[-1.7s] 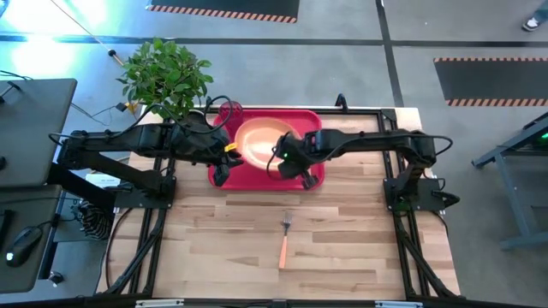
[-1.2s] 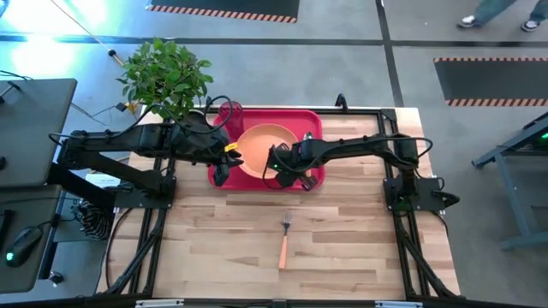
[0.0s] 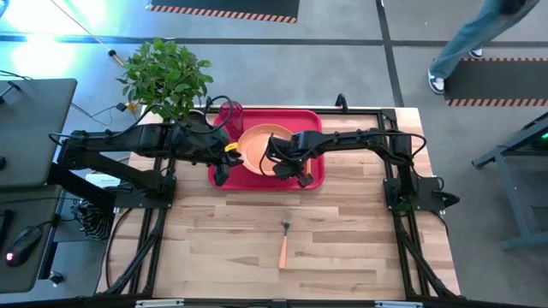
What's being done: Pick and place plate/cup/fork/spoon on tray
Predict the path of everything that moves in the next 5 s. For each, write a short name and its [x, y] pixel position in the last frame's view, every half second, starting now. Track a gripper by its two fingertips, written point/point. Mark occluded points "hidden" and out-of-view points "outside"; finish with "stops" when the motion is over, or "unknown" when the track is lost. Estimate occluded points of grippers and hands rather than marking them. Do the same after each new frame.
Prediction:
robot's left gripper: [240, 156]/[242, 161] [240, 156]/[242, 161] [240, 156]/[242, 161] [240, 156]/[242, 161] [240, 156]/[242, 161] [240, 153]/[242, 158] [239, 148]/[241, 153] [234, 129]/[237, 135] [233, 125]/[236, 130] stops
robot's right gripper: [288, 172]/[288, 172] [287, 172]/[287, 172] [287, 172]/[287, 171] [287, 173]/[286, 170] [293, 170]/[293, 166] [316, 170]/[317, 167] [326, 153]/[328, 149] [327, 145]/[329, 143] [324, 137]/[330, 135] [320, 146]/[326, 144] [320, 145]/[326, 144]

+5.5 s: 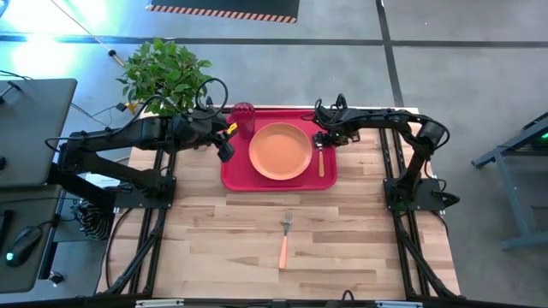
orange plate: [281, 151] [285, 152] [290, 153] stops
red tray: [279, 151] [283, 151] [289, 152] [287, 153] [291, 151] stops
translucent red cup: [244, 121] [248, 121] [255, 121] stops
spoon with orange handle: [321, 154] [325, 155] [330, 157] stops
robot's right gripper: [328, 145]/[335, 144] [333, 147]/[340, 146] [337, 145]/[344, 144] [338, 148]/[345, 147] [342, 144]/[349, 143] [341, 143]/[348, 142] [332, 148]/[339, 148] [330, 157]/[337, 156] [331, 158]/[334, 158] stops

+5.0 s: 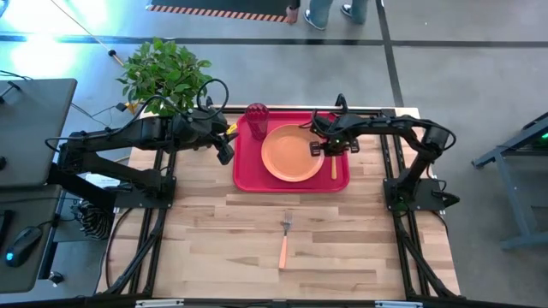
robot's left gripper: [234, 128]/[237, 133] [234, 128]/[237, 133] [234, 128]/[237, 133] [234, 128]/[237, 133] [233, 127]/[237, 131] [233, 126]/[237, 131] [233, 126]/[237, 131] [231, 133]/[234, 138] [223, 147]/[226, 152] stops
robot's right gripper: [329, 155]/[330, 155] [330, 156]/[330, 156] [330, 153]/[330, 153] [331, 150]/[331, 150] [332, 149]/[332, 149] [332, 150]/[332, 150] [324, 150]/[324, 150] [312, 173]/[312, 173] [299, 193]/[299, 193] [281, 196]/[281, 196] [292, 217]/[292, 217]

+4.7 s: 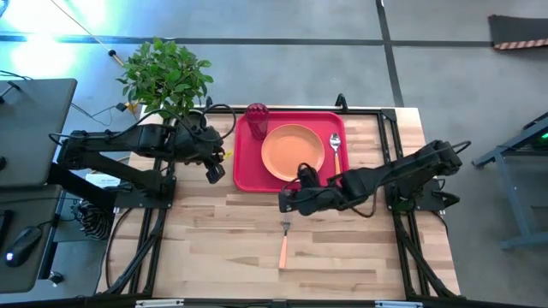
fork with orange handle: [284, 240] [284, 240] [284, 240] [284, 240] [285, 240] [287, 238] [288, 236] [293, 214] [302, 182] [318, 153] [325, 144]
robot's left gripper: [223, 151]/[226, 156] [222, 151]/[225, 156] [222, 151]/[225, 156] [222, 151]/[225, 156] [222, 151]/[225, 156] [222, 151]/[225, 156] [222, 151]/[225, 157] [222, 151]/[224, 156] [221, 143]/[223, 148] [219, 137]/[222, 142] [219, 137]/[222, 142]
robot's right gripper: [285, 199]/[285, 199] [294, 227]/[294, 227] [292, 236]/[292, 236] [282, 239]/[288, 238] [281, 241]/[287, 240] [287, 239]/[287, 239] [284, 232]/[284, 231] [287, 213]/[287, 213] [300, 178]/[300, 178] [303, 146]/[304, 146] [311, 130]/[311, 129]

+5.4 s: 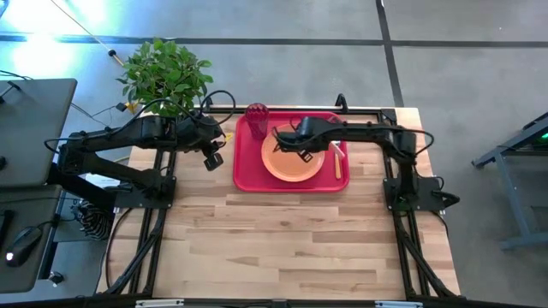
fork with orange handle: [330, 139] [333, 154] [330, 152] stops
robot's right gripper: [325, 136]/[325, 136] [330, 150]/[331, 149] [330, 152]/[330, 152] [328, 149]/[329, 149] [327, 154]/[327, 155] [327, 155]/[327, 155] [326, 155]/[328, 155] [325, 154]/[328, 155] [325, 155]/[328, 156] [328, 144]/[331, 145] [305, 130]/[308, 129]

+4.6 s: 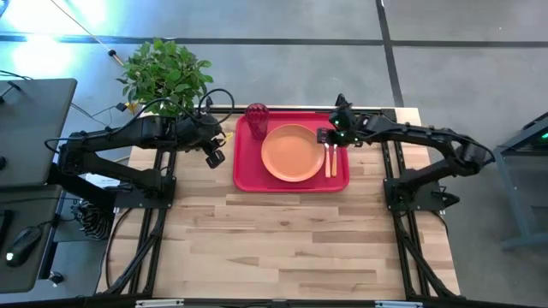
robot's left gripper: [218, 134]/[222, 139] [216, 146]/[219, 151] [209, 157]/[211, 162] [214, 169]/[214, 174] [215, 180]/[214, 185] stops
robot's right gripper: [326, 142]/[329, 142] [300, 129]/[303, 129] [291, 141]/[292, 139] [290, 160]/[291, 158] [313, 154]/[312, 150] [347, 150]/[348, 146] [346, 171]/[346, 167] [340, 182]/[339, 178] [338, 187]/[338, 183] stops

